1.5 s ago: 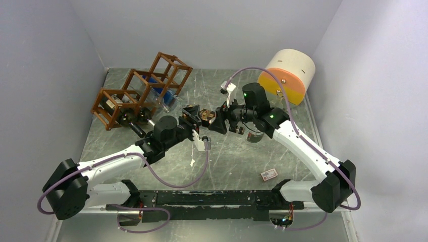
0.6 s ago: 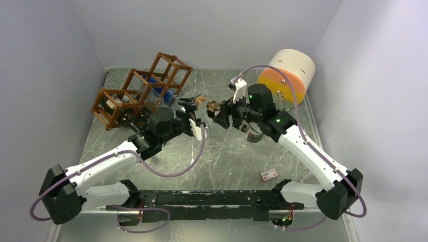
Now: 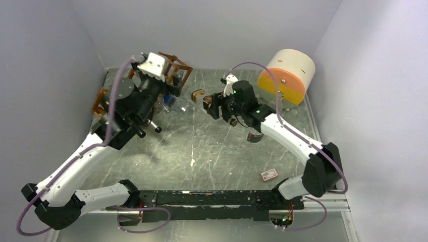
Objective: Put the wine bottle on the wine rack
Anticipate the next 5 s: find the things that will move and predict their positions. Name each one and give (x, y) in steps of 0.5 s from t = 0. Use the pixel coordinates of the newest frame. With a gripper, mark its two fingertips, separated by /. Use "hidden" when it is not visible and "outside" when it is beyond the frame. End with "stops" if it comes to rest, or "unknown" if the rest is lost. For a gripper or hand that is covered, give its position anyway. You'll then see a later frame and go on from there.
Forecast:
clear bottle with black-gold label and dark cap: (213, 106) (203, 98) (194, 90) (187, 85) (181, 80) (177, 77) (176, 76) stops
robot's left gripper: (158, 60)/(183, 71) (168, 73)/(191, 82) (168, 75)/(191, 82) (168, 78)/(191, 86) (169, 81)/(191, 88) (168, 83)/(191, 89) (168, 83)/(190, 90) (167, 84)/(189, 91) (161, 86)/(185, 92) (165, 97)/(186, 105) (167, 100)/(187, 108)
robot's right gripper: (209, 110)/(220, 106) (196, 99)/(208, 96) (190, 96)/(201, 92) (185, 91)/(195, 88) (179, 84)/(188, 82) (174, 80)/(183, 78) (173, 78)/(185, 76) (175, 72)/(188, 69) (191, 83)/(205, 79) (224, 89)/(242, 86) (255, 105)/(275, 109)

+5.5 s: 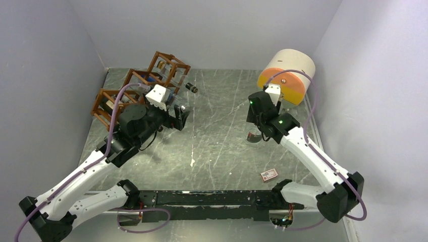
wide clear bottle with silver cap: (256, 131) (245, 127) (235, 123) (228, 121) (223, 124) (216, 125) (213, 124) (211, 124) stops
robot's left gripper: (169, 101)/(189, 110) (169, 102)/(189, 111) (165, 97)/(185, 100) (177, 94)/(195, 96) (179, 86)/(197, 88) (189, 100)/(205, 102) (194, 110)/(209, 111) (193, 110)/(208, 111) (190, 106)/(205, 108) (184, 101)/(200, 103) (182, 100)/(198, 103)
robot's right gripper: (254, 114)/(267, 116) (256, 113)/(263, 114) (233, 104)/(240, 104) (234, 112)/(240, 111) (234, 124)/(240, 123) (229, 139)/(234, 137) (226, 145)/(226, 145) (221, 133)/(231, 130) (224, 139)/(236, 133) (220, 138)/(228, 132) (219, 140)/(223, 136)

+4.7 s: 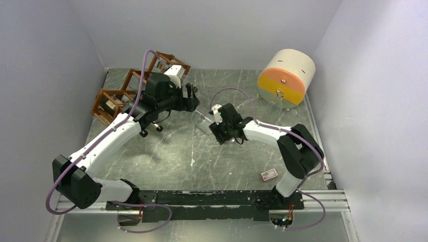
wide clear bottle with silver cap: (208, 124) (207, 123) (207, 118) (207, 108) (176, 84) (135, 80) (132, 82) (129, 84) (125, 86) stops
robot's left gripper: (182, 99)/(199, 102) (181, 101)/(198, 104) (179, 100)/(196, 103) (167, 92)/(186, 95) (126, 78)/(149, 81) (101, 79)/(127, 82) stops
robot's right gripper: (218, 139)/(226, 133) (219, 139)/(223, 136) (220, 139)/(224, 135) (219, 131)/(224, 127) (186, 110)/(191, 106) (147, 104)/(152, 100) (145, 112)/(150, 108) (143, 110)/(149, 106) (137, 104)/(143, 99) stops

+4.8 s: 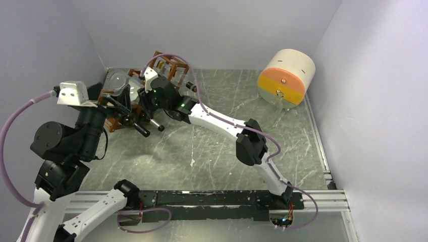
tall clear glass bottle: (276, 107) (276, 107) (276, 107) (276, 107) hidden hidden hidden hidden (232, 112) (218, 116) (217, 118)
robot's left gripper: (102, 81)/(128, 83) (102, 81)/(128, 83) (102, 82)/(128, 83) (106, 81)/(133, 83) (137, 87)/(160, 93) (152, 90)/(172, 97) (162, 94)/(180, 101) (172, 98)/(188, 107) (190, 109)/(202, 120) (200, 122)/(208, 135) (204, 126)/(208, 136)
robot's right gripper: (140, 103)/(145, 100) (137, 106)/(145, 101) (138, 107)/(152, 101) (167, 84)/(183, 79) (249, 76)/(268, 81) (276, 95)/(292, 101) (275, 97)/(283, 99) (263, 97)/(269, 97) (239, 96)/(244, 95) (228, 100)/(231, 99) (227, 102)/(228, 100)

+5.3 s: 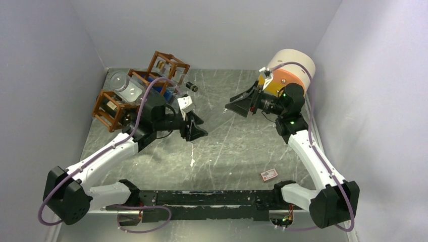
tall clear glass bottle: (217, 118) (210, 98) (206, 93) (200, 93) (196, 94) (196, 96) (195, 88) (193, 73) (174, 63) (154, 63) (153, 68)
robot's left gripper: (204, 123)/(208, 133) (192, 93)/(197, 107) (190, 85)/(194, 97) (191, 85)/(192, 95) (191, 87)/(190, 97) (191, 88)/(190, 98) (190, 88)/(190, 99) (173, 77)/(187, 97) (141, 55)/(168, 61) (145, 70)/(170, 75) (139, 78)/(163, 82)
robot's right gripper: (226, 104)/(230, 99) (230, 87)/(239, 74) (224, 87)/(231, 73) (214, 100)/(221, 85) (212, 105)/(216, 95) (211, 111)/(216, 97) (212, 111)/(216, 100) (208, 92)/(216, 85) (184, 79)/(193, 74) (163, 78)/(172, 74) (162, 83)/(171, 78)

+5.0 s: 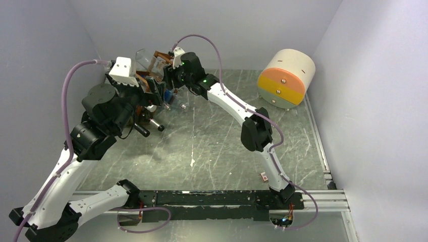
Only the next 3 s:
robot's left gripper: (139, 78)/(164, 82) (141, 81)/(165, 84) (142, 83)/(166, 86) (142, 84)/(166, 88) (141, 87)/(165, 93) (125, 93)/(150, 98) (90, 94)/(118, 98)
robot's right gripper: (162, 83)/(171, 79) (162, 86)/(170, 81) (159, 86)/(170, 79) (158, 81)/(171, 73) (173, 78)/(189, 71) (229, 105)/(249, 105) (269, 99)/(290, 103)

